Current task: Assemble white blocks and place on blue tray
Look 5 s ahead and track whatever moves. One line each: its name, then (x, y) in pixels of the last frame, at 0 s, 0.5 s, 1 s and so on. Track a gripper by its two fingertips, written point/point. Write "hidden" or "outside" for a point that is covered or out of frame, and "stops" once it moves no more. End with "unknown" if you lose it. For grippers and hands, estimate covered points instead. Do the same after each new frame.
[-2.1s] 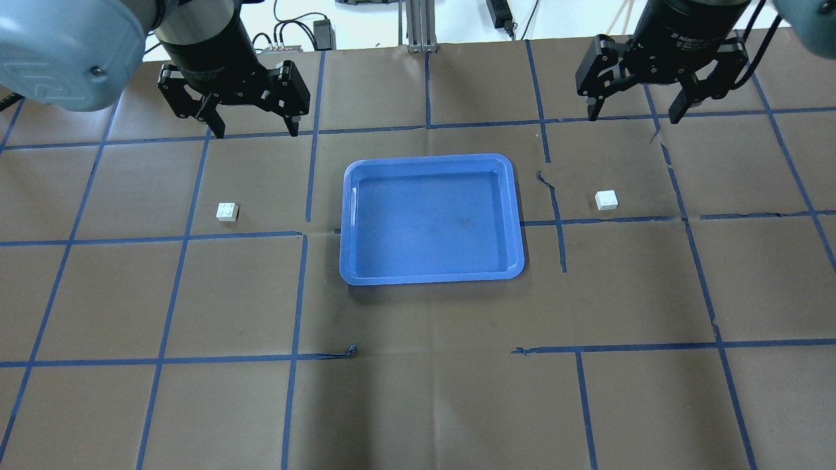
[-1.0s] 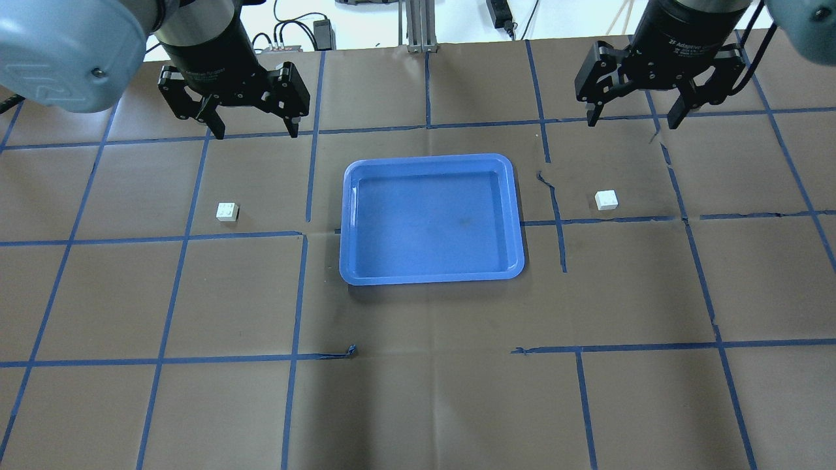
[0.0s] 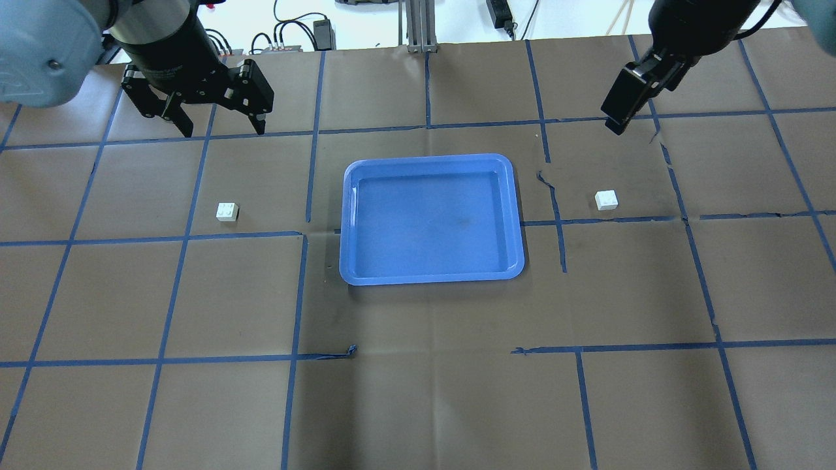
white block: (227, 211) (227, 211) (227, 211) (227, 211) (227, 211) (227, 211) (227, 211) (224, 208) (256, 195) (283, 184) hidden
robot's left gripper: (194, 132)/(260, 130) (158, 149)/(220, 148) (146, 171)/(202, 171) (168, 183)/(218, 183) (188, 196)/(232, 196) (201, 211)/(243, 212) (209, 214)/(244, 215) (217, 211)/(233, 212) (236, 194)/(251, 197) (308, 185)/(320, 195) (358, 200)/(363, 215)
robot's right gripper: (614, 128)/(663, 88) (676, 122)/(682, 65) (755, 127)/(731, 74) (725, 132)/(701, 83) (679, 148)/(658, 104) (655, 184)/(643, 142) (623, 218)/(614, 178) (618, 221)/(610, 182) (613, 213)/(607, 183) (606, 205)/(601, 180) (604, 203)/(601, 182)

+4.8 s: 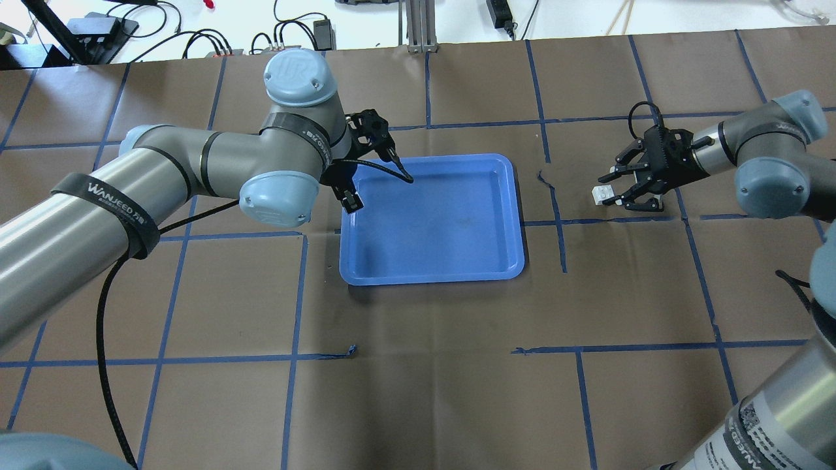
white block: hidden (395, 222) (405, 224) (415, 227) stops
white block: (602, 195) (602, 193) (609, 176) (610, 162) (590, 170) (564, 178) (532, 185) (497, 198) (463, 211) (441, 221) (439, 225)
robot's left gripper: (344, 194)/(351, 208) (386, 213)/(387, 229) (408, 220)/(407, 235) (411, 218)/(411, 234) (414, 209)/(413, 241) (401, 190)/(400, 234) (362, 166)/(364, 214) (306, 142)/(319, 194) (258, 135)/(304, 168) (254, 130)/(318, 132) (256, 131)/(320, 129)
robot's right gripper: (605, 203)/(601, 182) (604, 201)/(601, 183) (607, 192)/(604, 176) (615, 168)/(613, 151) (587, 178)/(585, 162) (571, 189)/(570, 172) (515, 187)/(516, 170) (456, 200)/(458, 183) (441, 220)/(442, 204) (437, 228)/(439, 212) (436, 231)/(437, 215)

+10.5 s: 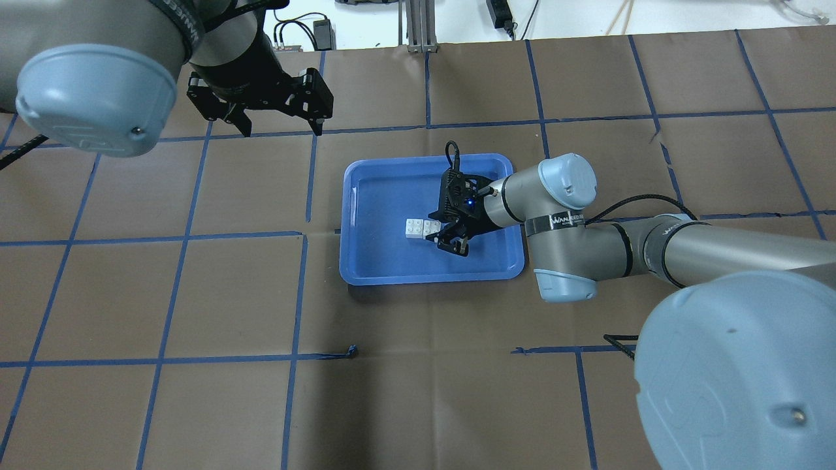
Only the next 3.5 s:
robot's left gripper: (253, 131)/(317, 129) (253, 131)/(317, 129) (252, 131)/(316, 130) (251, 131)/(315, 130) (249, 131)/(314, 129) (248, 129)/(312, 127) (245, 130)/(310, 128) (231, 136)/(299, 133)
robot's right gripper: (429, 238)/(432, 218) (429, 237)/(432, 214) (433, 214)/(443, 173) (475, 194)/(494, 156) (534, 170)/(576, 143) (593, 151)/(655, 143) (611, 129)/(687, 130) (610, 132)/(689, 134)

